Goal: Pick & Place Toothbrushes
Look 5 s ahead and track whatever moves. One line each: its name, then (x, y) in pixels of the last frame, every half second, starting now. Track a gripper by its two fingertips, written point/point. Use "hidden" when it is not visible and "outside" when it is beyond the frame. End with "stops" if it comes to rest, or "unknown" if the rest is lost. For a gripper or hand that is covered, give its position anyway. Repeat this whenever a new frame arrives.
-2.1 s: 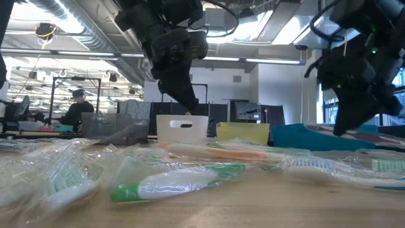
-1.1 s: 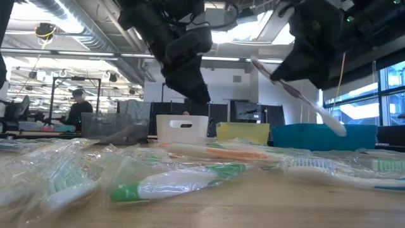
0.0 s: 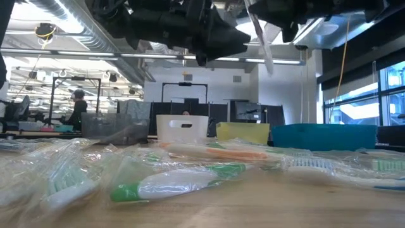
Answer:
purple and white wrapped toothbrush: (258, 28) (249, 32) (244, 35) (239, 41) (233, 47) (224, 52) (200, 52) (186, 60) (182, 72) (183, 90) (183, 102)
robot's left gripper: (247, 46)/(250, 37) (248, 33)/(251, 23) (249, 31)/(251, 24) (249, 31)/(250, 30) (248, 40)/(248, 38) (229, 53)/(230, 52) (202, 61)/(202, 60) (189, 62)/(189, 62) (187, 82)/(188, 81) (187, 106)/(188, 105) (185, 116)/(186, 116)
robot's right gripper: (249, 10)/(249, 13) (239, 14)/(239, 16) (233, 18)/(233, 20) (233, 17)/(233, 20) (233, 19)/(233, 29) (244, 25)/(243, 38) (254, 54)/(252, 62) (257, 61)/(255, 66) stops

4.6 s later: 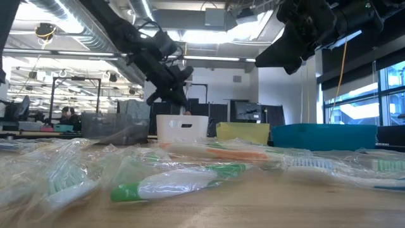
purple and white wrapped toothbrush: (183, 94) (184, 104) (184, 106) hidden hidden hidden hidden hidden hidden hidden hidden
robot's left gripper: (187, 109)/(188, 108) (184, 117)/(185, 116) (183, 119)/(184, 118) (184, 117)/(185, 116) (183, 118)/(186, 116) (183, 105)/(189, 101) (172, 83)/(176, 77) (160, 84)/(164, 77) (137, 79)/(142, 69) (124, 95)/(128, 88) (128, 99)/(133, 93)
robot's right gripper: (256, 62)/(256, 65) (257, 63)/(256, 67) (258, 67)/(258, 69) (259, 67)/(258, 71) (259, 67)/(258, 70) (261, 68)/(260, 71) (263, 59)/(259, 68) (269, 45)/(262, 56) (265, 60)/(260, 64) (278, 59)/(276, 65) (351, 82)/(353, 88)

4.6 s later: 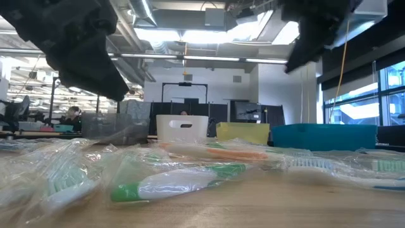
robot's left gripper: (123, 100)/(128, 94) (127, 98)/(132, 93) (134, 98)/(139, 95) (157, 92)/(159, 91) (171, 85)/(171, 83) (171, 85)/(171, 83) (180, 74)/(180, 71) (185, 74)/(185, 70) stops
robot's right gripper: (289, 67)/(288, 73) (363, 85)/(367, 89) (395, 91)/(403, 93) outside outside outside outside outside outside outside outside

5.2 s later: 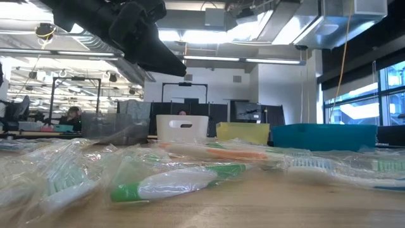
blue and white wrapped toothbrush: (394, 153) (394, 151) (396, 140) (340, 116) (268, 94) (234, 87) (232, 89) (229, 91) (234, 103) (239, 116) (241, 123)
robot's left gripper: (185, 74)/(185, 70) (184, 75)/(184, 71) (183, 78)/(183, 75) (182, 79)/(182, 76) (182, 79)/(182, 76) (179, 83)/(179, 80) (177, 86)/(177, 84) stops
robot's right gripper: outside outside outside (402, 120)/outside (278, 105)/(280, 107) (232, 98)/(234, 100) (228, 99)/(229, 99) (237, 106)/(239, 106) (240, 122)/(242, 122) (247, 129)/(249, 129) (250, 133)/(252, 133)

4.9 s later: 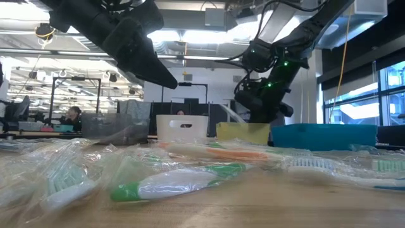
robot's right gripper: (250, 132)/(252, 132) (249, 132)/(251, 132) (247, 140)/(249, 140) (245, 139)/(249, 140) (245, 125)/(254, 127) (255, 104)/(259, 107) (256, 120)/(256, 120) (245, 125)/(245, 125) (241, 123)/(241, 123) (241, 106)/(241, 106) (244, 120)/(244, 120)

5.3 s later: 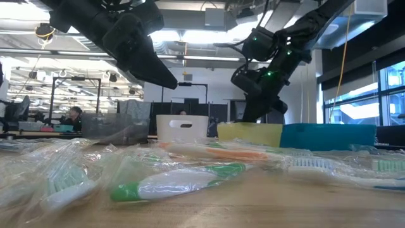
robot's left gripper: (176, 87)/(176, 84) (176, 87)/(176, 84) (176, 87)/(176, 84) (176, 87)/(176, 84) (176, 87)/(176, 84) (176, 88)/(176, 84) (176, 88)/(176, 84) (176, 88)/(176, 84) (175, 86)/(175, 82) (170, 79)/(169, 76) (177, 78)/(173, 78)
robot's right gripper: (243, 124)/(243, 124) (238, 121)/(238, 121) (240, 123)/(240, 123) (231, 127)/(231, 127) (235, 106)/(235, 106) (251, 123)/(251, 123) (240, 130)/(240, 130) (237, 127)/(237, 127) (232, 118)/(232, 118) (250, 93)/(250, 93) (275, 102)/(275, 102)

